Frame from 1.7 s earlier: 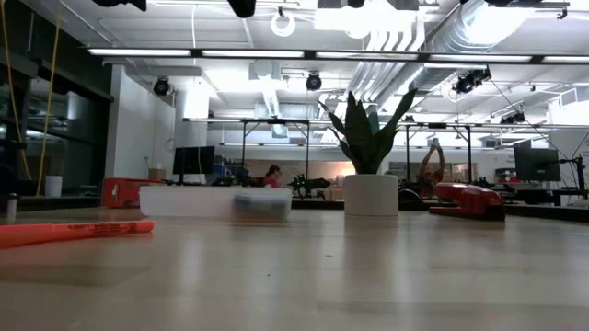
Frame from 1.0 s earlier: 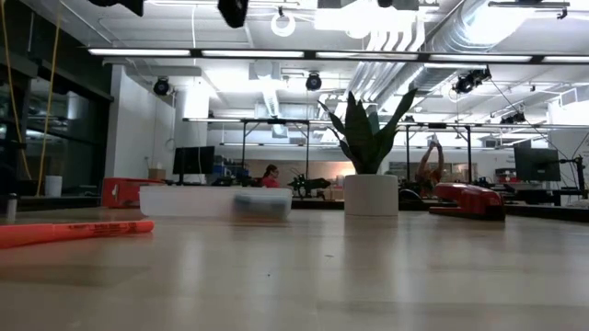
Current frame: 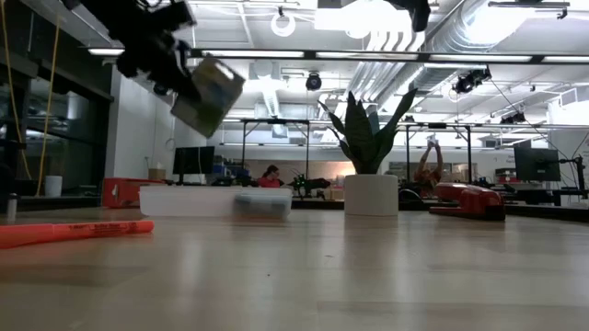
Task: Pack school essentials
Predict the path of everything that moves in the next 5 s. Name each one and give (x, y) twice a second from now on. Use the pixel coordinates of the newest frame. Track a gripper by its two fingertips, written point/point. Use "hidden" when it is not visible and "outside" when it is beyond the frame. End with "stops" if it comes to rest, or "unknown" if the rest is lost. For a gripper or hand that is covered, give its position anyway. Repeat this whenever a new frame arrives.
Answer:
yellow and green crayon box: (208, 96) (200, 132) (193, 169) (204, 179) (202, 182) (199, 184) (195, 188) (188, 205) stops
robot's left gripper: (201, 97)/(199, 99) (188, 127)/(187, 129) (189, 160)/(186, 164) (201, 168)/(199, 173) (195, 169)/(193, 174) (194, 172)/(192, 177) (198, 168)/(192, 180) (222, 132)/(217, 138) outside outside outside
robot's right gripper: outside outside/(366, 4) outside/(369, 15) outside/(369, 15) outside/(369, 16) outside/(369, 16) outside/(369, 16) outside/(369, 16) outside/(369, 16) outside/(369, 16) outside/(367, 2)

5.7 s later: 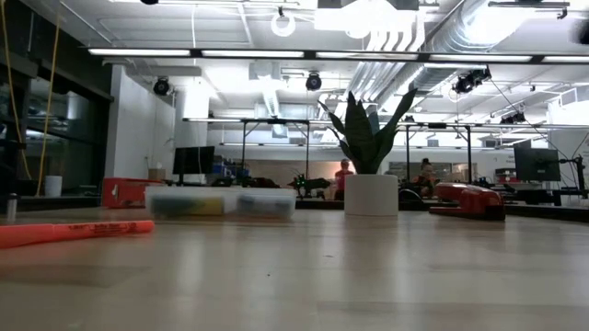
dark blue pen: hidden hidden hidden hidden hidden (453, 18) (372, 7) (323, 5) (293, 4) (292, 4) (286, 6)
robot's left gripper: outside outside outside outside outside outside outside outside (284, 10)/outside outside outside
robot's right gripper: outside outside outside outside outside (473, 1)/(470, 8) outside outside outside stops

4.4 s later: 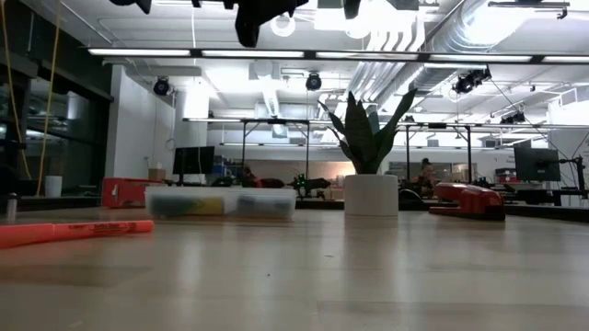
dark blue pen: (292, 4) (289, 5) (278, 9) hidden hidden (217, 114) (214, 135) (210, 170) (207, 194) stops
robot's left gripper: outside outside outside outside outside (225, 70)/(226, 69) (200, 180)/(200, 180) (197, 197)/(196, 198) (204, 182)/(200, 184) (246, 43)/(248, 27) outside
robot's right gripper: outside outside outside outside outside outside outside stops

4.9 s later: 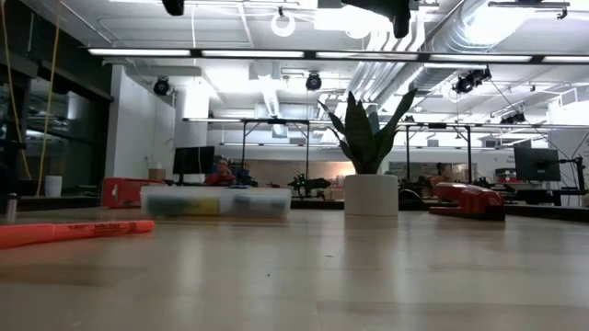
grey pen with red cap: hidden hidden hidden hidden hidden hidden hidden (481, 71) (348, 31) (336, 13) (310, 10)
robot's right gripper: outside outside outside/(365, 13) outside outside outside outside (462, 71)/(462, 71) outside outside outside

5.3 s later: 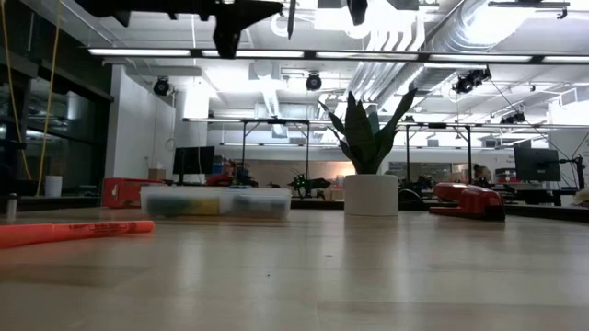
grey pen with red cap: (292, 11) (292, 10) (293, 11) (254, 7) (211, 6) (198, 11) (214, 120) (216, 150) (219, 180) (219, 188) (219, 194)
robot's left gripper: (285, 7)/outside (314, 5)/outside outside outside outside outside (211, 126)/(211, 126) (219, 179)/(219, 179) (216, 182)/(215, 183) (217, 181)/(215, 183) (249, 85)/(252, 75)

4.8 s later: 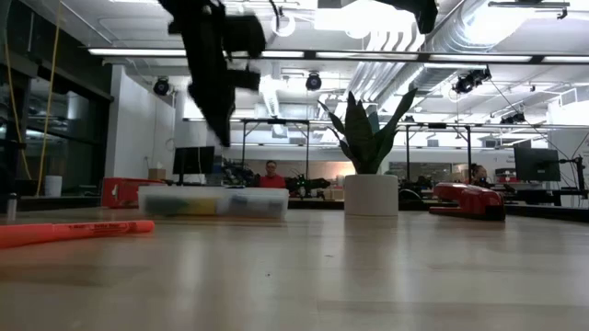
orange highlighter: (70, 232) (70, 232) (70, 232) (70, 232) (70, 232) (70, 232) (69, 231) (84, 208) (170, 103) (198, 39) (189, 4)
robot's left gripper: (226, 147)/(225, 147) outside outside outside (219, 42)/(221, 19) (143, 178)/(154, 170) (126, 237)/(139, 238) (136, 234)/(137, 235) (199, 146)/(199, 146) outside outside
robot's right gripper: outside outside outside outside outside outside outside/(370, 3) outside/(370, 4) outside/(369, 6) outside/(364, 13) outside

